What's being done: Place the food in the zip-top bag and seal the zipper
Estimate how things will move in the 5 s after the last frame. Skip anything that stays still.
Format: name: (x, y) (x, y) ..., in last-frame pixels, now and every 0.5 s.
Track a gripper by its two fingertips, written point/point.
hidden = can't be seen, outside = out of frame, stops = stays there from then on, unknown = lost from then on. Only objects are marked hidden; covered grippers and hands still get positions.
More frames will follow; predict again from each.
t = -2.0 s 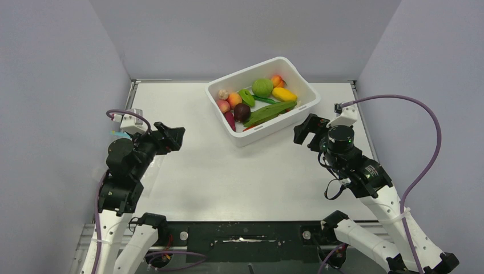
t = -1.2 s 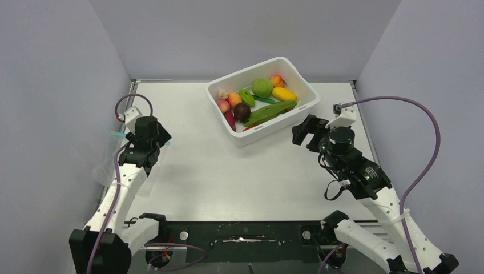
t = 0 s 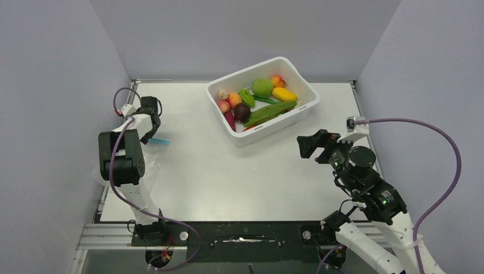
clear zip-top bag with blue zipper: (130, 162) (132, 162) (138, 158) (154, 155) (178, 148) (198, 142) (214, 141) (215, 150) (217, 155) (218, 157) (218, 160)
robot's left gripper: (143, 140)/(148, 133) (152, 142)/(152, 142) (159, 141)/(159, 141) (182, 139)/(182, 139) (200, 140)/(200, 140) (219, 140)/(219, 140) (228, 149)/(228, 149) (226, 153)/(226, 153) (226, 156)/(226, 156) (225, 157)/(225, 157) (215, 152)/(215, 152)
robot's right gripper: (298, 136)/(320, 138) (296, 138)/(318, 139) (294, 138)/(316, 139) (291, 138)/(313, 140) (282, 140)/(302, 144) (272, 135)/(283, 139) (247, 131)/(258, 134) (230, 132)/(239, 134) (228, 131)/(237, 134) (225, 137)/(233, 138) (233, 138)/(234, 138)

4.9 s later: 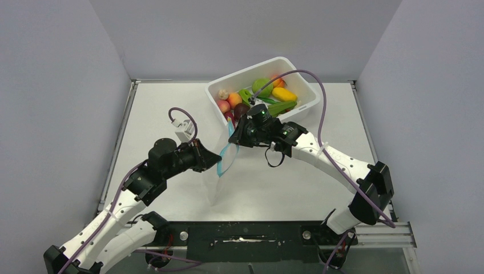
clear zip-top bag with blue zipper: (219, 160) (212, 155) (215, 150) (217, 157) (218, 159) (218, 159) (212, 157) (207, 157) (201, 155) (194, 148) (193, 148)
robot's left gripper: (221, 157)/(221, 157) (212, 150)/(212, 150) (204, 145)/(205, 145) (212, 142)/(223, 145) (214, 146)/(223, 148) (222, 148)/(225, 149) (206, 139)/(206, 139) (201, 144)/(201, 144) (198, 145)/(198, 145) (192, 142)/(192, 142) (190, 142)/(190, 142)
robot's right gripper: (231, 140)/(232, 140) (234, 138)/(238, 139) (240, 140)/(240, 140) (232, 144)/(232, 144) (230, 144)/(230, 144) (230, 144)/(230, 144) (239, 152)/(239, 152) (235, 146)/(245, 146) (252, 107)/(266, 106) (243, 98)/(258, 95) (240, 104)/(253, 100)

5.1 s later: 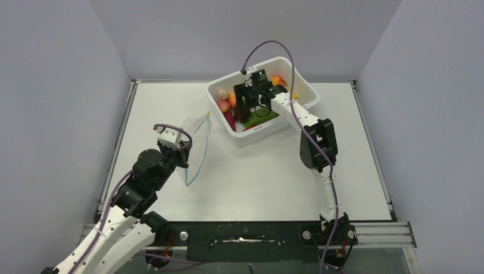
clear zip-top bag with blue zipper: (193, 148) (193, 147) (193, 147) (193, 147) (192, 148) (194, 149) (198, 151) (200, 154) stops
dark maroon round fruit: (242, 112) (243, 112) (243, 113) (248, 111) (255, 109) (254, 113) (238, 133) (230, 138) (222, 143) (226, 151) (229, 151)
robot's left gripper: (191, 142)/(191, 142) (191, 142)/(191, 142) (190, 141)/(190, 141) (191, 143)/(191, 143) (191, 142)/(191, 142) (195, 143)/(195, 143) (201, 143)/(201, 143) (206, 145)/(206, 145) (209, 145)/(209, 145) stops
robot's right gripper: (237, 106)/(251, 102) (237, 109)/(249, 105) (238, 108)/(250, 105) (243, 102)/(255, 99) (250, 102)/(263, 100) (253, 109)/(266, 107) (238, 124)/(251, 123) (221, 133)/(232, 132) (221, 136)/(233, 135) (224, 144)/(237, 145) (226, 145)/(239, 146)

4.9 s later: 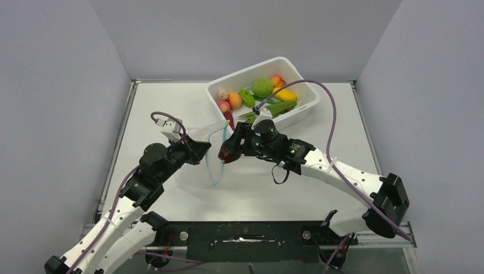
clear zip-top bag with blue zipper: (201, 155) (204, 158) (205, 160) (208, 159) (210, 159) (212, 160) (211, 161) (207, 160) (203, 163) stops
dark maroon round fruit: (229, 152) (228, 147) (231, 155) (230, 153) (230, 151) (228, 153) (202, 161) (198, 161) (192, 163) stops
robot's left gripper: (210, 143)/(210, 143) (212, 147)/(212, 147) (215, 149)/(215, 149) (218, 145)/(218, 145) (220, 148)/(220, 148) (220, 149)/(220, 149) (219, 148)/(219, 148) (210, 147)/(210, 147) (205, 151)/(205, 151) stops
robot's right gripper: (226, 145)/(240, 146) (225, 138)/(237, 139) (228, 148)/(239, 149) (227, 149)/(238, 151) (229, 143)/(239, 149) (225, 144)/(238, 152) (227, 146)/(241, 150) (231, 133)/(245, 129) (257, 110)/(272, 106) (256, 100)/(275, 92) (259, 87)/(277, 80)

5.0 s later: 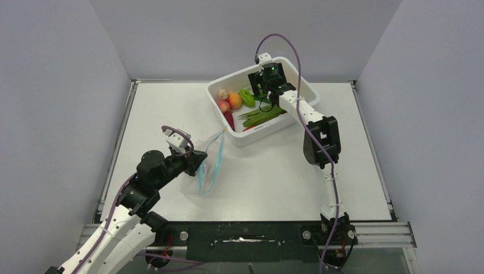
dark maroon round fruit: (192, 163) (192, 163) (192, 163) (192, 163) (192, 163) (192, 163) (192, 163) (193, 163) (198, 164) (204, 166) (206, 166)
green cabbage: (262, 88) (262, 88) (262, 88) (262, 88) hidden hidden (262, 94) (257, 111) (239, 133) (224, 147) (220, 152)
robot's right gripper: (259, 87)/(277, 81) (254, 89)/(271, 81) (255, 89)/(271, 81) (257, 88)/(269, 82) (258, 90)/(270, 83) (260, 86)/(272, 79) (259, 92)/(271, 86) (256, 108)/(270, 102) (247, 130)/(257, 123) (226, 147)/(234, 139) (224, 152)/(232, 147)

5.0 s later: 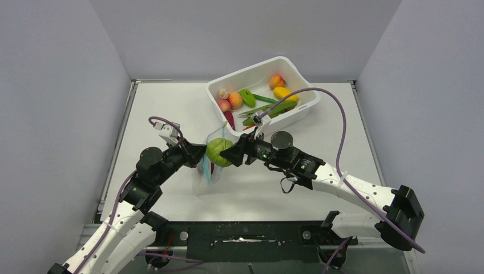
green cabbage: (220, 152) (225, 155) (225, 156) (224, 164) (222, 166) (220, 166) (217, 167) (215, 168) (213, 169) stops
robot's left gripper: (208, 146)/(208, 146) (210, 146)/(210, 146) (211, 144)/(211, 144) (212, 145)/(212, 145) (211, 146)/(211, 146) (206, 148)/(206, 148) (198, 146)/(198, 146) (196, 146)/(196, 146) (193, 145)/(193, 145) stops
robot's right gripper: (223, 152)/(232, 147) (226, 153)/(237, 150) (224, 152)/(235, 150) (216, 153)/(232, 149) (216, 152)/(231, 144) (232, 126)/(247, 118) (248, 107)/(258, 102) (249, 97)/(258, 93) (236, 92)/(244, 88) (233, 99)/(242, 95) (234, 99)/(241, 95)

